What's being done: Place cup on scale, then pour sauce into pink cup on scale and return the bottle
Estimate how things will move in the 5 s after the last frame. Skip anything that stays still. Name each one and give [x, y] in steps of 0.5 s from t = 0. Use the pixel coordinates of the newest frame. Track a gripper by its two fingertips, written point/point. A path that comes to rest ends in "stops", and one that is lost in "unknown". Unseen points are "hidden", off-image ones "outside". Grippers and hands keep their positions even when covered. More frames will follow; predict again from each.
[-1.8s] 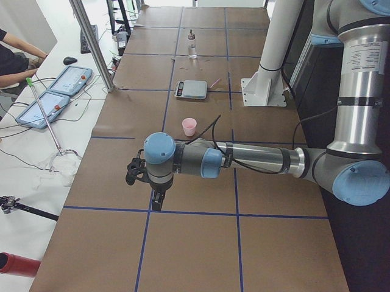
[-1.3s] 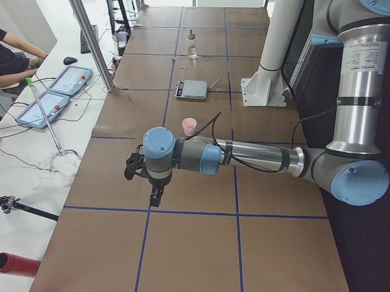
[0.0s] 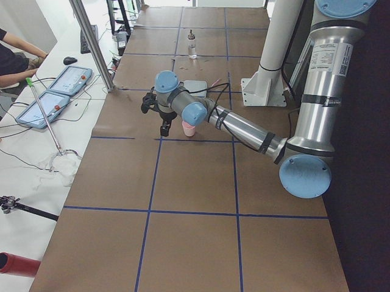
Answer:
pink cup: [190, 127] [190, 127] [190, 127] [190, 127] [190, 125] [191, 122] [190, 108] [191, 91] [193, 79] stops
robot's left gripper: [166, 135]/[173, 119] [178, 132]/[178, 117] [187, 133]/[186, 120] [191, 136]/[189, 123] [192, 138]/[191, 126] [192, 132]/[192, 131] [192, 113]/[192, 112] [189, 85]/[188, 85] [195, 82]/[195, 82] stops

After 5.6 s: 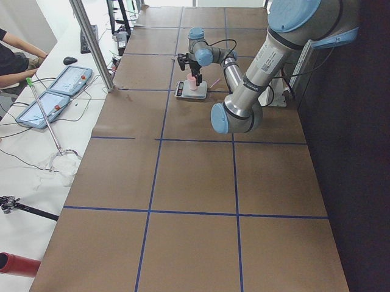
robot's left gripper: [198, 86]/[195, 78] [200, 80]/[196, 69] [190, 83]/[189, 72] [169, 98]/[172, 86] [155, 115]/[163, 102] [153, 140]/[165, 128] [155, 155]/[167, 141] [152, 164]/[163, 149] [149, 173]/[160, 157] stops
robot's right gripper: outside outside outside [193, 7]/[195, 3] [201, 19]/[202, 14] [202, 29]/[203, 23] [200, 40]/[201, 34] [198, 43]/[199, 37] [196, 48]/[197, 41] [195, 50]/[196, 43] [192, 51]/[193, 43]

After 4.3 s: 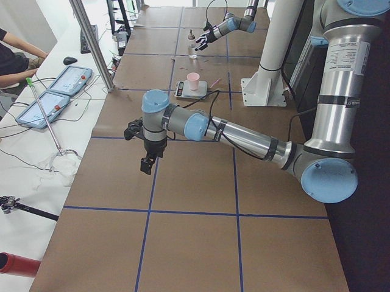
clear glass sauce bottle: [192, 46] [192, 46] [192, 46] [191, 44] [189, 42] [187, 35] [185, 35] [186, 39] [188, 45] [188, 47] [188, 49]
robot's right gripper: [195, 50]/[196, 43] [193, 51]/[194, 43] [190, 51]/[191, 43] [188, 50]/[190, 43] [185, 46]/[186, 40] [183, 40]/[183, 34] [182, 40]/[180, 33] [184, 46]/[182, 37] [186, 52]/[183, 43] stops

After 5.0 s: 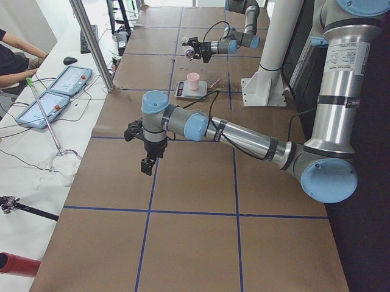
robot's right gripper: [185, 54]/[183, 46] [185, 52]/[183, 44] [184, 50]/[182, 43] [183, 47]/[182, 42] [183, 45]/[182, 40] [183, 45]/[182, 40] [183, 46]/[182, 41] [184, 51]/[183, 44] [186, 54]/[185, 46] [187, 54]/[186, 44] [190, 47]/[188, 37]

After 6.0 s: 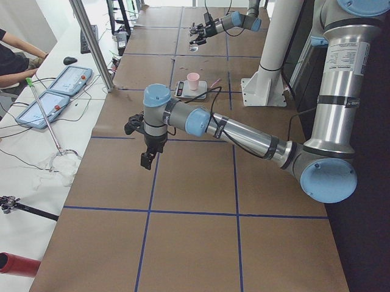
robot's right gripper: [190, 44]/[189, 36] [189, 44]/[188, 38] [189, 45]/[189, 39] [188, 46]/[189, 41] [187, 48]/[188, 42] [187, 49]/[188, 43] [188, 49]/[188, 44] [189, 50]/[190, 42] [193, 50]/[193, 42] [200, 48]/[200, 38] [207, 44]/[207, 34]

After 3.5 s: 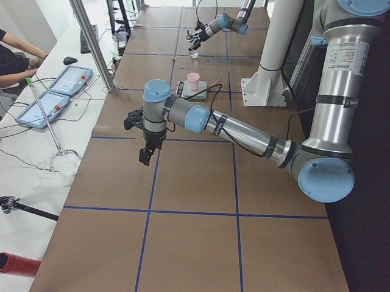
robot's left gripper: [147, 165]/[159, 150] [147, 164]/[159, 150] [147, 164]/[159, 150] [147, 164]/[159, 149] [147, 164]/[159, 149] [147, 162]/[159, 147] [148, 161]/[160, 147] [155, 167]/[165, 151] [158, 185]/[169, 168] [164, 213]/[176, 194] [169, 218]/[180, 198]
robot's right gripper: [189, 50]/[189, 42] [192, 50]/[193, 42] [200, 48]/[200, 38] [207, 44]/[207, 34] [211, 34]/[209, 24] [201, 13]/[198, 5] [193, 3]/outside [192, 7]/[189, 1] [193, 8]/[190, 2] stops

